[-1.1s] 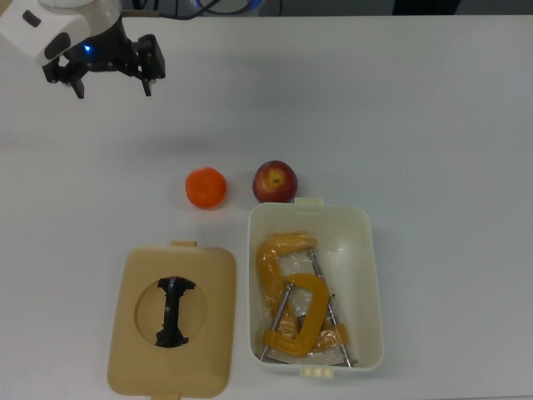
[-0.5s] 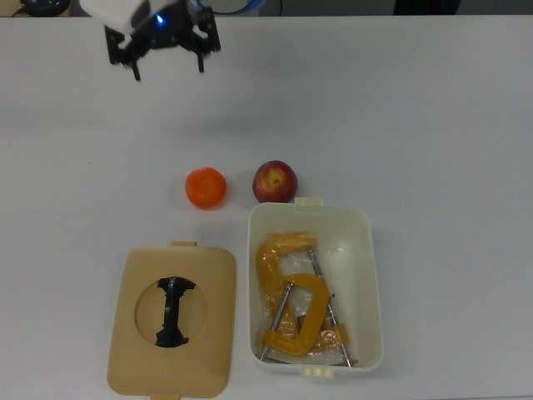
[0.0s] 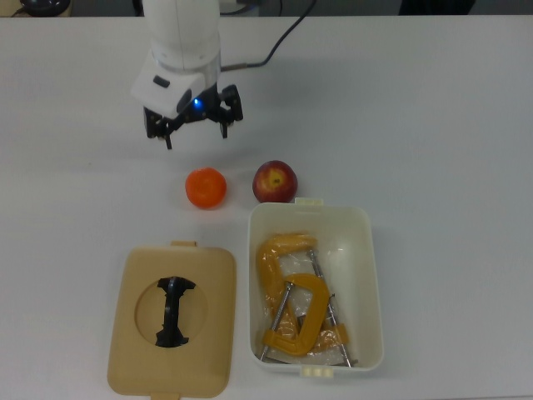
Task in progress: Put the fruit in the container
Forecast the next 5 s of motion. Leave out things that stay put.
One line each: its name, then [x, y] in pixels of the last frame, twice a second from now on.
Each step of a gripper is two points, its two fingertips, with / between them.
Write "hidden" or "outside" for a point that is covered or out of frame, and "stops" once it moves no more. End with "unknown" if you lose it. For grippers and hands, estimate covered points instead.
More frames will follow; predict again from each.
orange: [206, 188] [206, 188] [204, 189] [206, 192] [215, 196] [279, 205] [286, 246] [289, 252] stops
gripper: [172, 146]/[222, 136] [182, 183]/[230, 172] [183, 194]/[224, 184] [173, 198]/[213, 190] [179, 202]/[225, 196] [260, 207]/[308, 200] [257, 208]/[316, 202] [239, 164]/[292, 158] [248, 160]/[295, 153] [249, 179]/[294, 171] [251, 185]/[291, 178]

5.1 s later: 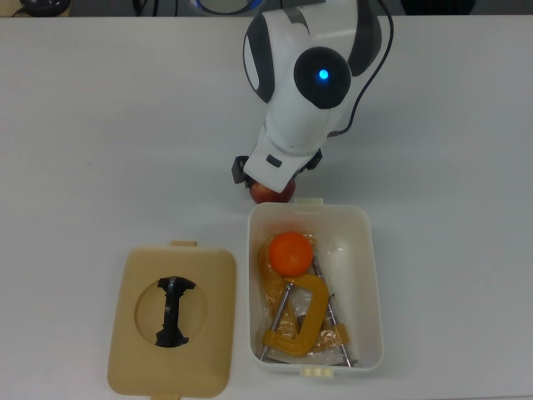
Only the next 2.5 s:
red apple: [272, 183] [266, 176] [282, 211] [276, 236] stops
gripper: [251, 184]/[290, 177] [240, 172]/[287, 165] [255, 209]/[307, 204] [245, 202]/[302, 198] [182, 127]/[241, 126] [160, 126]/[218, 126]

